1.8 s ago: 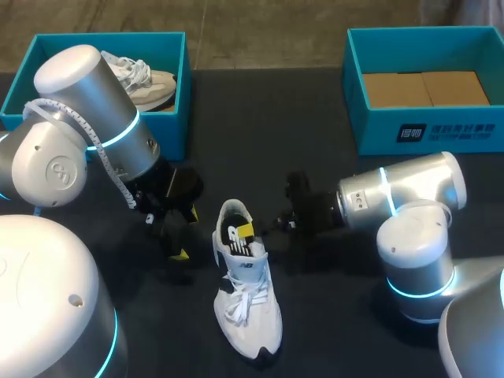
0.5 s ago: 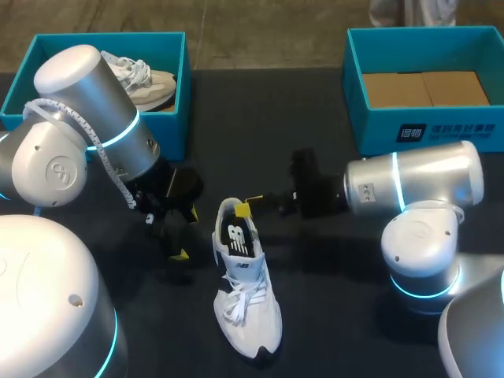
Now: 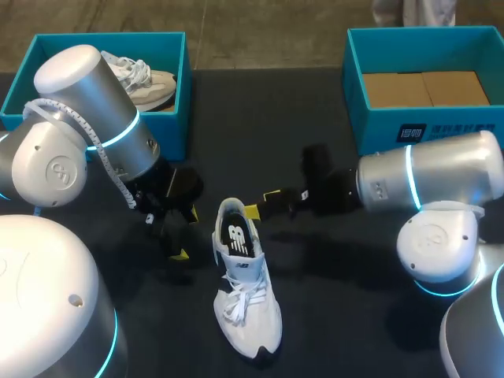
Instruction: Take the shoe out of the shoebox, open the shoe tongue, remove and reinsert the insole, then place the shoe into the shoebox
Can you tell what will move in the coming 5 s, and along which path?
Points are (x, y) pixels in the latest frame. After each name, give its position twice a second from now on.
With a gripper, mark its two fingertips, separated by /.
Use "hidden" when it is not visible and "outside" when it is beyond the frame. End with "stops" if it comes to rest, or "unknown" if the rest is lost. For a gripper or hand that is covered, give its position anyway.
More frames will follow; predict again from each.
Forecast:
robot's left gripper: (192, 224)/(184, 257) (192, 224)/(184, 257) (179, 212)/(170, 246) (156, 196)/(140, 230) (147, 180)/(127, 213) (138, 171)/(115, 203) (126, 160)/(103, 192) (126, 158)/(103, 191) (123, 153)/(101, 184) stops
robot's right gripper: (245, 213)/(264, 201) (253, 210)/(273, 198) (250, 209)/(275, 197) (241, 210)/(264, 202) (235, 218)/(250, 213) (234, 220)/(235, 220) (223, 224)/(223, 224) (222, 223)/(222, 223) (228, 222)/(228, 222) (232, 218)/(232, 218) (234, 217)/(234, 217)

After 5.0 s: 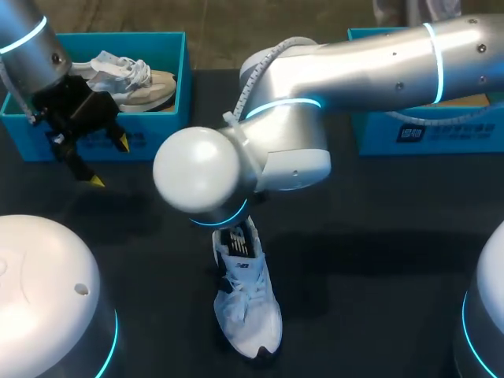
robot's right gripper: (234, 217)/(234, 217) (235, 221)/(235, 221) (236, 222)/(236, 222) (239, 225)/(239, 225) (237, 228)/(237, 228) (240, 226)/(240, 226) (242, 229)/(242, 229) (239, 232)/(239, 232) (234, 222)/(234, 222) (236, 228)/(236, 228) (231, 232)/(231, 232)

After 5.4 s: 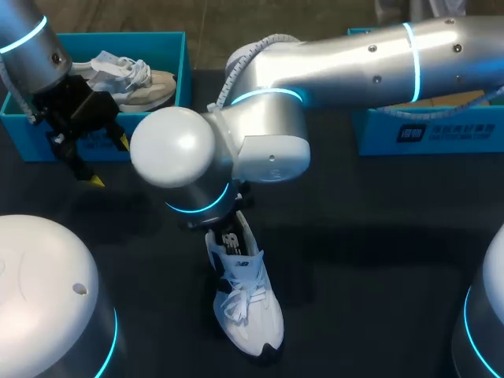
robot's right gripper: (225, 227)/(225, 227) (228, 239)/(228, 239) (230, 243)/(230, 243) (225, 242)/(225, 242) (228, 237)/(228, 237) (232, 236)/(232, 236) (233, 249)/(240, 247) (216, 257)/(253, 246) (215, 264)/(258, 253) (218, 268)/(263, 257) (220, 274)/(267, 264)

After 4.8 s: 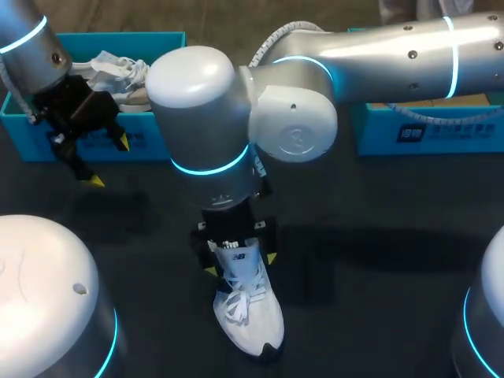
robot's right gripper: (218, 271)/(265, 261) (225, 282)/(274, 272) (235, 287)/(263, 281) (236, 283)/(255, 279) (235, 266)/(247, 263) (239, 264)/(250, 261) (228, 271)/(241, 268) (231, 261)/(241, 259) (227, 251)/(238, 249) (211, 244)/(239, 228) (211, 242)/(234, 208)

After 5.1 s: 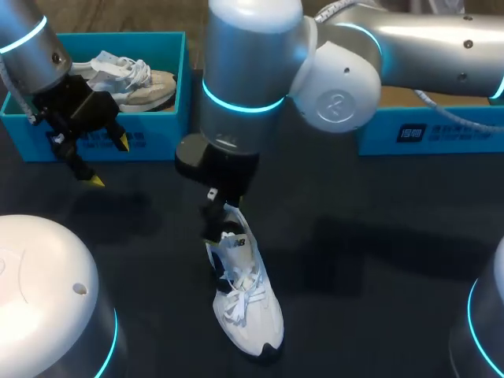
white sneaker: (244, 280) (244, 280) (244, 280) (244, 280) (244, 279) (244, 278) (244, 279) (244, 280) (264, 263) (283, 247) (299, 228)
robot's right gripper: (213, 243)/(232, 208) (232, 234)/(229, 197) (226, 220)/(214, 183) (224, 219)/(211, 184) (229, 221)/(217, 189) (228, 220)/(220, 200) (226, 225)/(220, 205) (226, 226)/(222, 213) (230, 218)/(228, 213) (259, 180)/(257, 175) (274, 159)/(272, 153)

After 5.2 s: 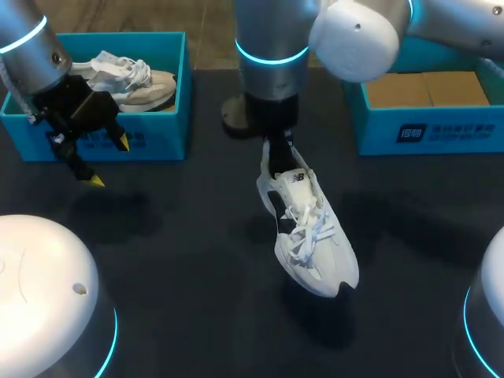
white sneaker: (306, 220) (314, 202) (345, 162) (398, 123) (418, 106) (428, 96) (455, 66) (463, 49) (460, 46) (469, 40) (474, 31)
robot's right gripper: (275, 159)/(273, 153) (276, 144)/(273, 138) (304, 111)/(301, 106) (359, 72)/(356, 66) (376, 60)/(372, 55) (387, 53)/(384, 48) (418, 25)/(415, 20) (430, 15)/(427, 10) (429, 13)/(427, 9) (442, 7)/(440, 2) (450, 3)/outside

